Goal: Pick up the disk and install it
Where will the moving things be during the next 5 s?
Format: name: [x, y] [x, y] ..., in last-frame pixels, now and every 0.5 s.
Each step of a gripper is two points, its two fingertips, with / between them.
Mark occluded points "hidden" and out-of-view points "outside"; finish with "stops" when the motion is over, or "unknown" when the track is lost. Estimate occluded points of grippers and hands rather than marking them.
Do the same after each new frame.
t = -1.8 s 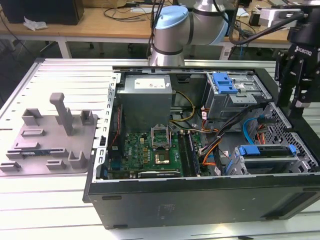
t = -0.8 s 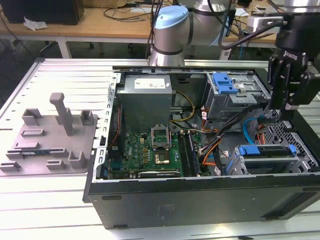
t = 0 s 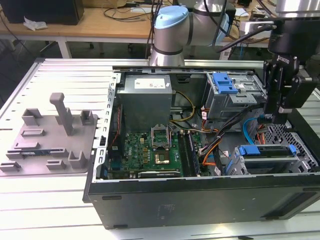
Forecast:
gripper: [271, 112]/[280, 122] [273, 113]/[280, 120] [271, 112]/[278, 119] [269, 114]/[276, 120] [270, 116]/[276, 122] [270, 117]/[275, 124] [269, 116]/[274, 121] [270, 117]/[275, 122] [269, 117]/[274, 122] stops

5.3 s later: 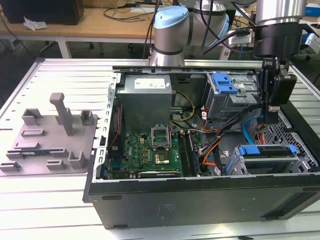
black SATA power connector: [268, 121] [268, 121] [268, 122] [268, 122] [269, 122] [269, 122] [270, 123] [271, 123] [272, 125] [274, 127] [276, 131]
gripper: [269, 118]/[272, 122] [269, 118]/[272, 122] [269, 118]/[272, 122] [270, 120]/[271, 121] [270, 120]/[271, 121] [272, 121]/[273, 122] [275, 123]/[277, 125] [275, 120]/[276, 121] [274, 118]/[275, 120] [276, 122]/[277, 124] [278, 127]/[279, 129]

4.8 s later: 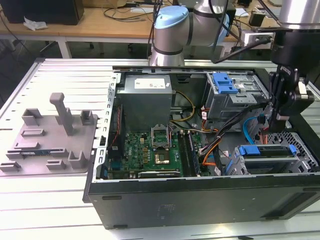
black SATA power connector: [275, 130] [276, 133] [277, 135] [278, 136] [278, 136] [278, 136] [278, 136] [278, 136] [279, 138] [280, 139] [281, 141]
gripper: [277, 126]/[278, 128] [279, 129]/[280, 131] [280, 132]/[281, 134] [280, 131]/[281, 133] [279, 130]/[281, 132] [278, 128]/[279, 131] [279, 130]/[280, 133] [279, 131]/[280, 134] [282, 134]/[284, 136] [284, 136]/[285, 138] [283, 136]/[284, 139]

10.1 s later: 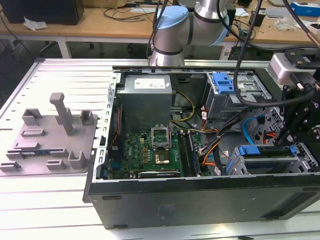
gripper: [284, 139]/[285, 142] [284, 140]/[285, 143] [283, 140]/[285, 143] [283, 141]/[284, 144] [282, 142]/[284, 144] [282, 142]/[283, 145] [281, 143]/[282, 146] [280, 144]/[282, 147] [280, 144]/[282, 147] [282, 140]/[285, 145] [282, 131]/[290, 147]

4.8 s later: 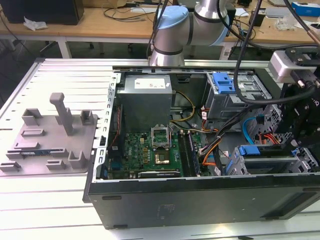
gripper: [282, 134]/[288, 145] [282, 131]/[290, 147] [282, 131]/[290, 147] [282, 131]/[290, 147] [282, 131]/[290, 147] [283, 132]/[292, 147] [281, 122]/[290, 137] [282, 113]/[292, 126] [278, 107]/[287, 120] [275, 107]/[284, 119] [271, 106]/[280, 117]

